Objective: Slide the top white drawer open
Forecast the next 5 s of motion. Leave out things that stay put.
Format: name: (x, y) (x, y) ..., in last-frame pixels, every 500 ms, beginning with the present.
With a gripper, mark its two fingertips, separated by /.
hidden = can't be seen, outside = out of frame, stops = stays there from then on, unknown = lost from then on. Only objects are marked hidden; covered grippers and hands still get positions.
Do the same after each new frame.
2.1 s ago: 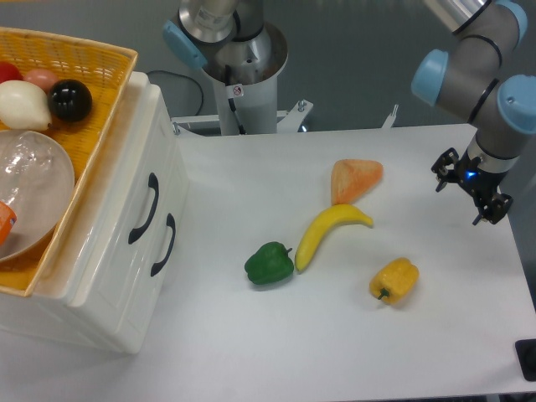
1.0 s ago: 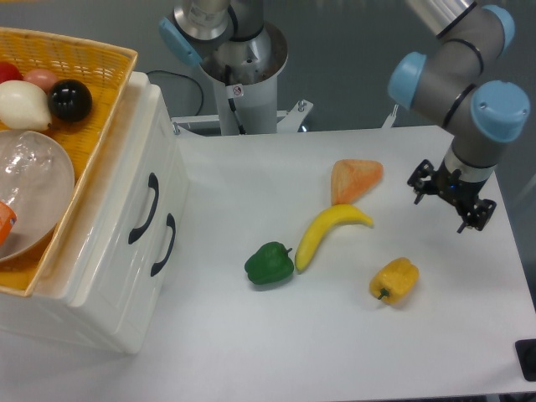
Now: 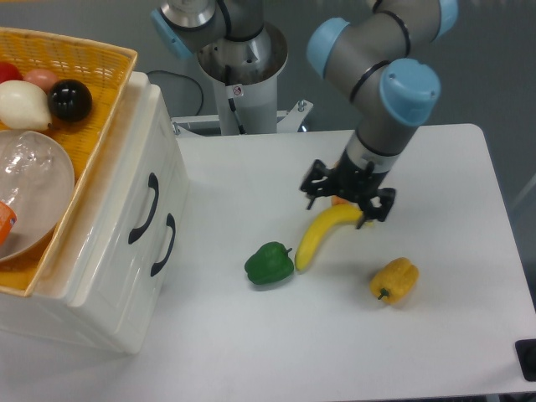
gripper: (355, 223)/(310, 206) (294, 226)/(247, 208) (268, 224)/(221, 206) (231, 216)/(184, 197) (203, 216)/(157, 196) (193, 215)/(149, 195) (193, 216)/(149, 197) (190, 216)/(147, 197) (187, 217)/(147, 199) (180, 216)/(146, 200) (178, 214)/(147, 200)

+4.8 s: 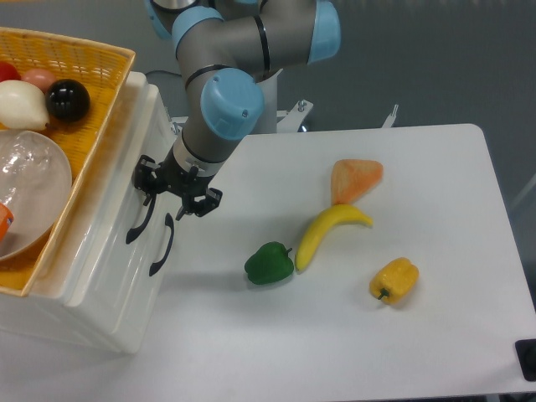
top white drawer: (106, 199) (106, 199) (106, 199) (108, 200) (111, 201) (113, 201) (114, 202) (116, 202) (120, 204) (129, 206) (135, 208)
gripper: (178, 215)/(147, 201) (177, 214)/(146, 200) (174, 214)/(148, 202) (172, 215)/(150, 205) (170, 214)/(152, 206) (168, 213)/(154, 207) (166, 212)/(156, 208) (167, 213)/(158, 209) (171, 214)/(162, 210) (182, 216)/(173, 212) (185, 218)/(176, 214)

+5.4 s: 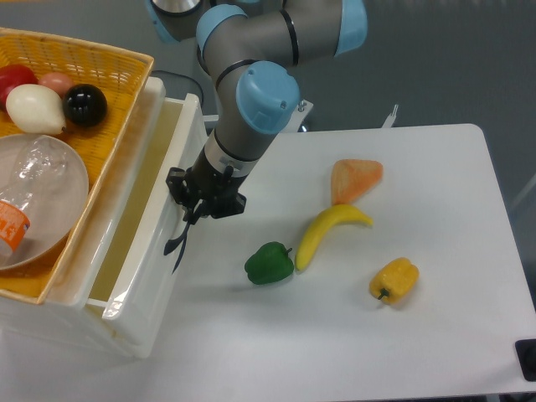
top white drawer: (140, 209) (145, 212) (149, 214) (153, 216) (157, 218) (163, 220) (168, 221) (173, 222) (179, 223) (185, 224) (187, 226)
gripper: (194, 219)/(185, 216) (202, 224)/(193, 220) (205, 228)/(196, 225) (213, 233)/(204, 230) (223, 234)/(214, 231) (233, 236)/(224, 232) (240, 238)/(231, 234) (249, 239)/(240, 236) (257, 240)/(248, 236) (264, 240)/(255, 237) (269, 240)/(259, 237)

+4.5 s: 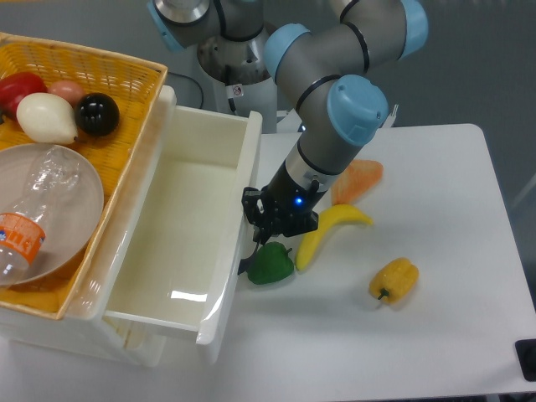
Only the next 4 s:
gripper: (264, 240)/(255, 237) (269, 240)/(259, 237) (273, 241)/(264, 238) (279, 240)/(270, 237) (284, 243)/(264, 235) (289, 243)/(266, 235) (314, 240)/(279, 228) (353, 235)/(305, 216) (418, 223)/(373, 198)

